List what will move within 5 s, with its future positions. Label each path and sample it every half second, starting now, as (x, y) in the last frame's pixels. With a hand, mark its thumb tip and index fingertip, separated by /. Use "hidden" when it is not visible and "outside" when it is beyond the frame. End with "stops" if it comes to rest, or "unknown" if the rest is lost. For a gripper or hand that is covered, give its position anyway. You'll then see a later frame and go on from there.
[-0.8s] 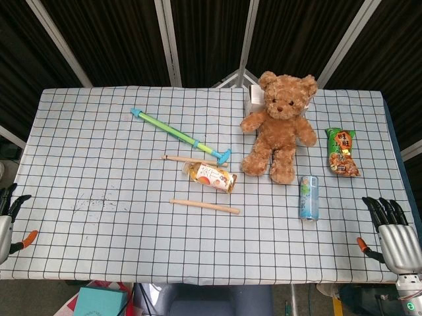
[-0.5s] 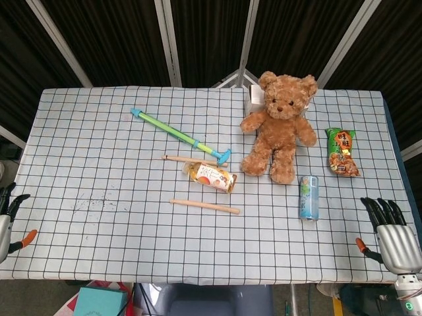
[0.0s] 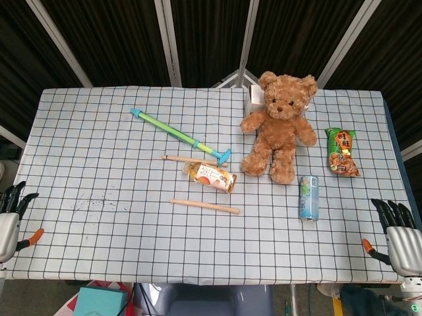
right robot hand: (363, 240)/(371, 199) (344, 218)/(355, 180) (332, 185)/(344, 151) (319, 156)/(332, 127) (305, 149)/(314, 124) (300, 145)/(309, 123) (305, 145)/(312, 128) (305, 143)/(311, 126) (309, 141)/(315, 129) stops

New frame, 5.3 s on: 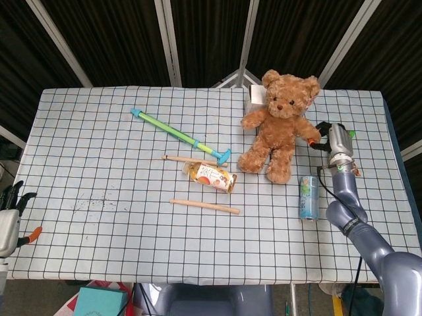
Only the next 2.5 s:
right robot hand: (309, 140)/(315, 128) (311, 140)/(317, 127) (311, 141)/(316, 128) (309, 145)/(315, 130) (315, 154)/(323, 128) (338, 199)/(345, 165)

